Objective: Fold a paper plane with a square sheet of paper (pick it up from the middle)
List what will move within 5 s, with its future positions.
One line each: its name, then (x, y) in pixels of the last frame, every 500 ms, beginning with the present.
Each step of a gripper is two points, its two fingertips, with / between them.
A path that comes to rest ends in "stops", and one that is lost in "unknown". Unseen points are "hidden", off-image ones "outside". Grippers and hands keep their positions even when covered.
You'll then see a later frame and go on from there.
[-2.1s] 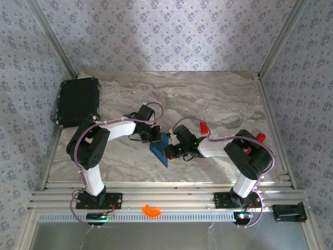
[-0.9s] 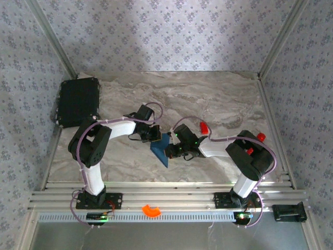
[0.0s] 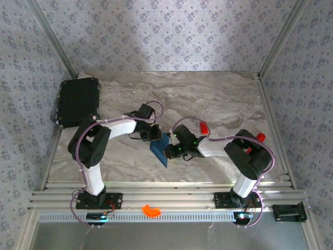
robot's left gripper: (158, 138)/(160, 138) (154, 139)/(155, 139) (159, 148)/(159, 148) (158, 152)/(158, 151) (158, 147)/(159, 147) (157, 153)/(157, 153) stops
robot's right gripper: (166, 154)/(166, 154) (166, 154)/(166, 154) (166, 154)/(166, 154) (166, 154)/(166, 154) (166, 154)/(166, 154) (165, 154)/(166, 153) (162, 147)/(166, 147) (161, 160)/(161, 160) (166, 167)/(166, 167) (159, 162)/(160, 162) (169, 171)/(170, 171)

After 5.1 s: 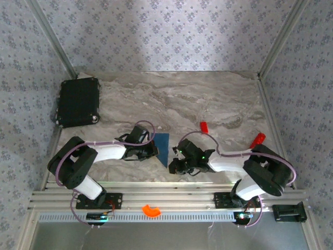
robot's left gripper: (157, 153)/(157, 153) (157, 153)/(157, 153) (157, 149)/(158, 149) (157, 153)/(157, 153) (148, 148)/(148, 148) (158, 150)/(158, 150) (151, 151)/(151, 151) (148, 146)/(149, 145) (154, 151)/(154, 151) stops
robot's right gripper: (169, 171)/(170, 171) (160, 158)/(160, 158) (164, 161)/(164, 161) (165, 161)/(165, 161) (165, 161)/(165, 161) (165, 161)/(165, 161) (165, 160)/(165, 160) (165, 160)/(166, 160) (165, 160)/(165, 160) (157, 155)/(157, 155) (164, 161)/(164, 161)

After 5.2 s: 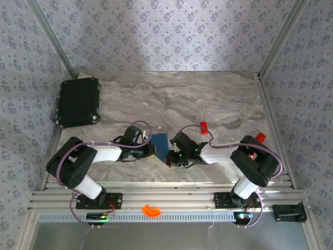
robot's left gripper: (155, 151)/(155, 151) (155, 151)/(155, 151) (155, 151)/(155, 151) (151, 152)/(152, 152) (138, 146)/(144, 141) (141, 150)/(147, 145) (143, 150)/(149, 144) (145, 146)/(151, 140) (150, 144)/(153, 140) (156, 142)/(157, 140) (156, 139)/(157, 139)
robot's right gripper: (167, 162)/(167, 163) (157, 158)/(157, 158) (170, 167)/(170, 167) (174, 160)/(176, 160) (167, 153)/(171, 153) (167, 150)/(168, 150) (166, 149)/(166, 149) (168, 148)/(168, 148) (170, 148)/(170, 148) (171, 148)/(171, 148) (175, 144)/(179, 145)

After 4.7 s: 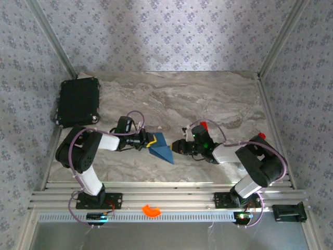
robot's right gripper: (171, 147)/(172, 147) (178, 144)/(183, 145) (179, 146)/(184, 145) (172, 155)/(177, 152) (169, 158)/(174, 154) (173, 158)/(175, 156) stops

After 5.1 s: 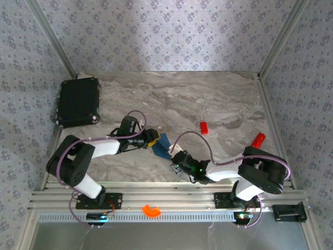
robot's left gripper: (156, 140)/(160, 136) (143, 140)/(149, 134) (143, 142)/(148, 136) (154, 142)/(154, 142) (160, 140)/(160, 140) (160, 141)/(160, 141) stops
robot's right gripper: (174, 156)/(174, 156) (172, 154)/(172, 154) (168, 156)/(168, 156) stops

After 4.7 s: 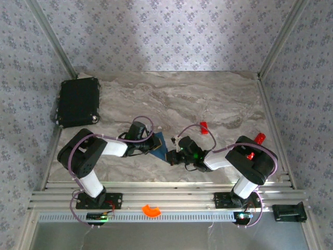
robot's right gripper: (166, 156)/(166, 156) (166, 156)/(166, 156) (166, 156)/(167, 156) (168, 159)/(168, 159) (169, 162)/(169, 162) (170, 163)/(170, 163) (171, 164)/(172, 164) (172, 162)/(175, 162) (162, 156)/(162, 156) (165, 160)/(165, 160) (170, 166)/(170, 166)

